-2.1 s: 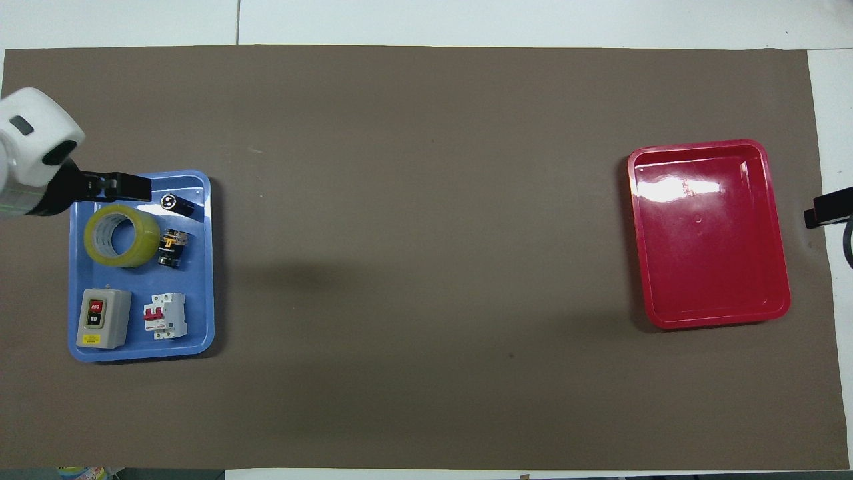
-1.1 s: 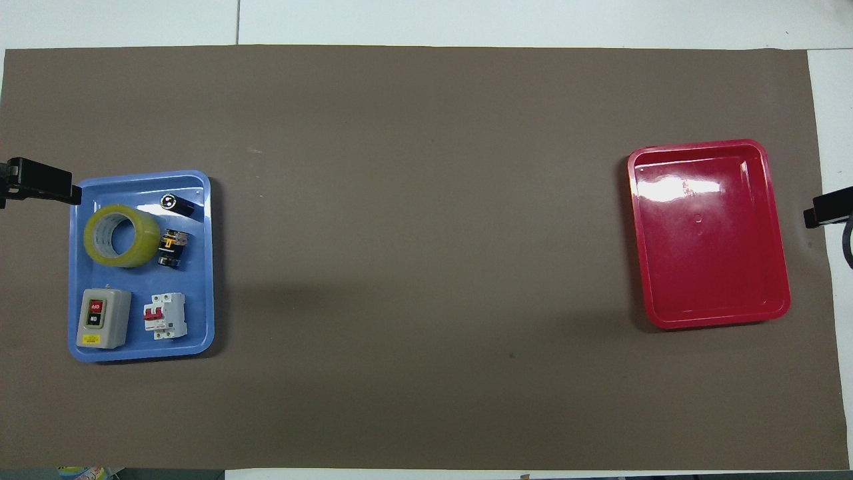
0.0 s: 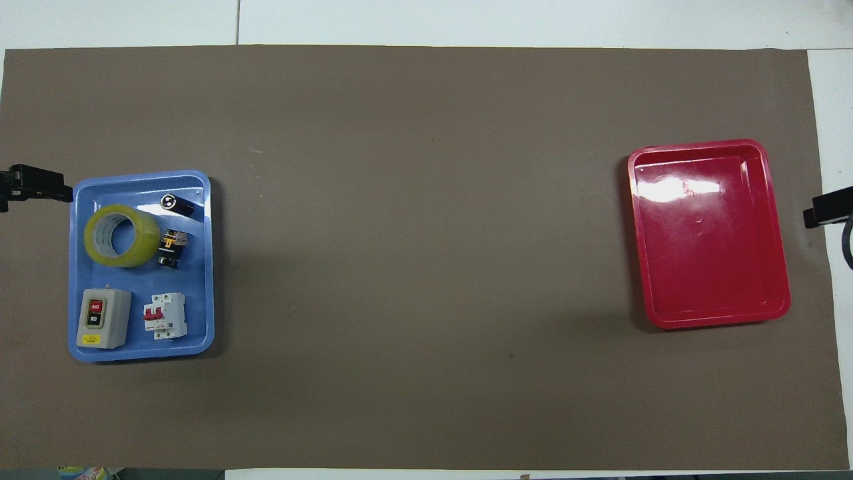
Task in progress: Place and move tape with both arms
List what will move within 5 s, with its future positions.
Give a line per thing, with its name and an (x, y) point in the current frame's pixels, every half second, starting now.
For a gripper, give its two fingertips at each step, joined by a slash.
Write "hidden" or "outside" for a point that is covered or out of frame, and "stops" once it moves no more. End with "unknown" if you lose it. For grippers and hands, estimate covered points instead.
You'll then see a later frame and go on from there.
yellow tape roll: (121, 236) (121, 236) (121, 236) (121, 236) (121, 239) (144, 237) (190, 230) (342, 240) (422, 241) stops
robot's left gripper: (62, 193)/outside (87, 213)/(35, 225) (103, 232)/(55, 246) (115, 237)/(72, 251) (108, 249)/(97, 252) (62, 240)/(50, 244) (164, 234)/(152, 235) (325, 245)/(314, 248) (403, 243)/(393, 245) (401, 233)/(364, 241) (257, 221)/(199, 228)
robot's right gripper: outside/(818, 219) outside/(818, 219) outside/(818, 219) outside/(818, 219) outside/(818, 219) outside/(818, 219) outside/(818, 219) outside/(818, 219) outside/(818, 219) outside/(816, 219) (686, 202)/(617, 207)

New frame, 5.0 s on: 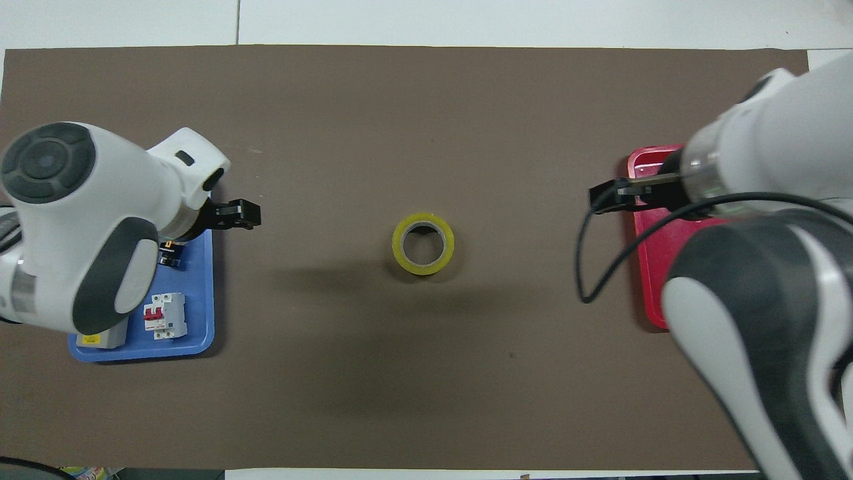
yellow tape roll: (422, 244) (422, 244) (422, 244) (422, 244) (428, 245) (500, 232) (655, 201) (710, 232) (711, 242) stops
robot's left gripper: (243, 221)/(185, 227) (93, 215)/(25, 219) (41, 218)/outside (66, 218)/outside stops
robot's right gripper: (657, 201)/(589, 206) (480, 215)/(429, 221) (483, 225)/(436, 230) (482, 237)/(435, 243) (468, 241)/(446, 244) (498, 224)/(487, 225) (686, 190)/(675, 194) (745, 220)/(735, 224) (754, 223)/(729, 233) (814, 185)/(755, 199) outside/(815, 222)

